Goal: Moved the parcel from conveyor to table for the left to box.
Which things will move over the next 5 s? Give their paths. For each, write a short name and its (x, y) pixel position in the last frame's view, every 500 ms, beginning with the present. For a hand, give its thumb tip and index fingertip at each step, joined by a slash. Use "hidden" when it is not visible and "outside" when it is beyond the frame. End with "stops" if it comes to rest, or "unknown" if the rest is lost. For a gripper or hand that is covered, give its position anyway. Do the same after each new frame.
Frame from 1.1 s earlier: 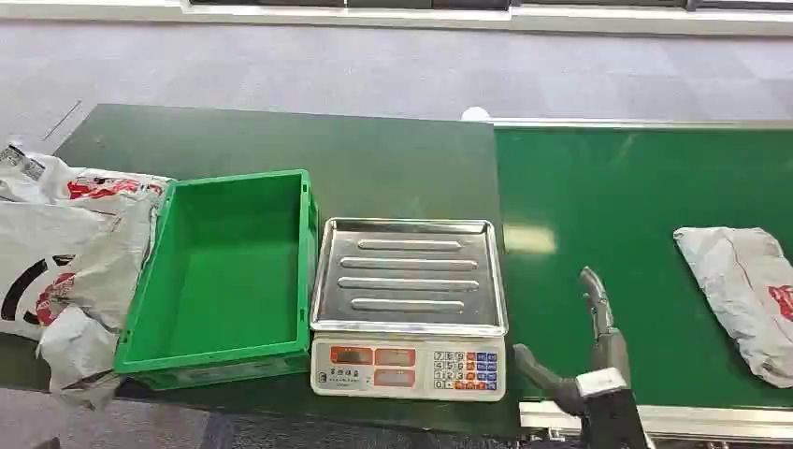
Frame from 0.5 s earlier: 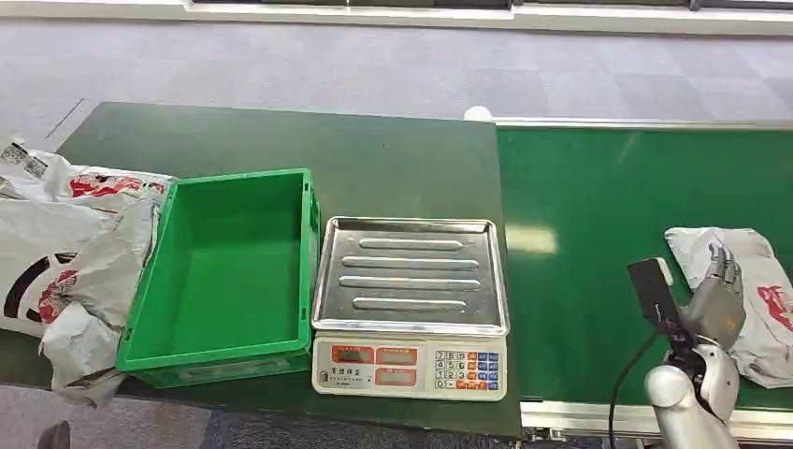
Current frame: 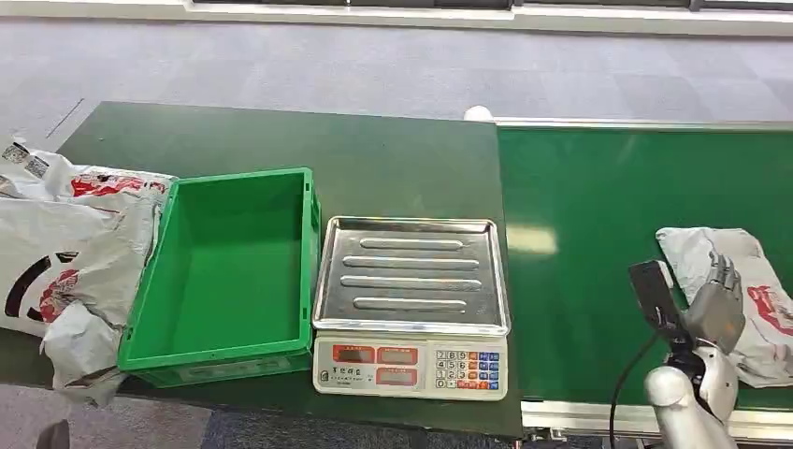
white plastic parcel with red print: (731, 301) (727, 298) (722, 303) (719, 301) (669, 232) (585, 189) (362, 248) (349, 259) (336, 271) stops
left robot hand: (63, 422)/(0, 378) (84, 411)/(11, 356) (83, 406)/(10, 353) (82, 404)/(9, 355) (82, 402)/(4, 354) (86, 398)/(5, 351) (108, 389)/(28, 336) (143, 369)/(57, 306) (178, 349)/(85, 276) (245, 311)/(180, 228) (296, 277)/(262, 192)
right robot hand: (678, 310)/(715, 253) (706, 341)/(743, 330) (710, 339)/(743, 334) (712, 325)/(740, 330) (661, 257)/(682, 249) (581, 212)/(596, 192) (390, 259)/(399, 234) (435, 227)/(434, 181) (480, 195)/(469, 128) (547, 226)/(556, 143) (575, 281)/(655, 188)

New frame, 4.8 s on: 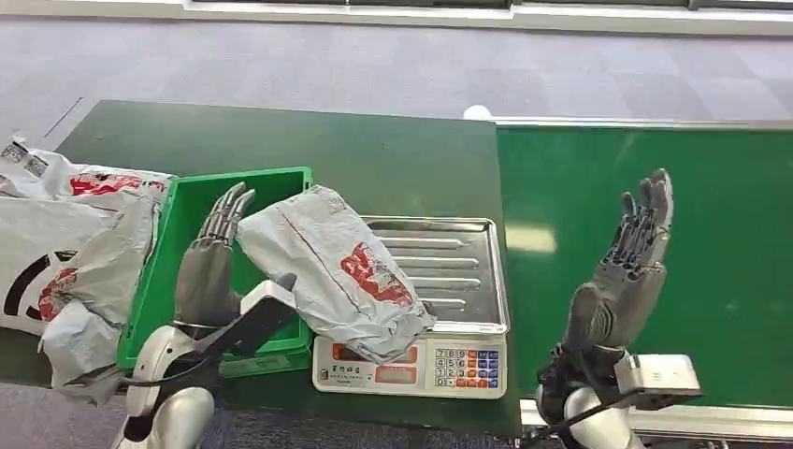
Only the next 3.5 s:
white plastic parcel with red print: (333, 273) (333, 273) (336, 273) (345, 277) (345, 283) (349, 281) (236, 194) (159, 224)
left robot hand: (291, 277)/(253, 191) (304, 277)/(275, 192) (353, 284)/(359, 215) (383, 295)/(391, 253) (384, 291)/(392, 249) (377, 274)/(385, 232) (220, 184)/(210, 140) (149, 208)/(146, 166)
right robot hand: (586, 289)/(646, 181) (559, 268)/(669, 198) (554, 288)/(676, 231) (558, 289)/(690, 235) (567, 292)/(703, 240) (575, 295)/(714, 246) (583, 294)/(716, 250) (580, 300)/(708, 253)

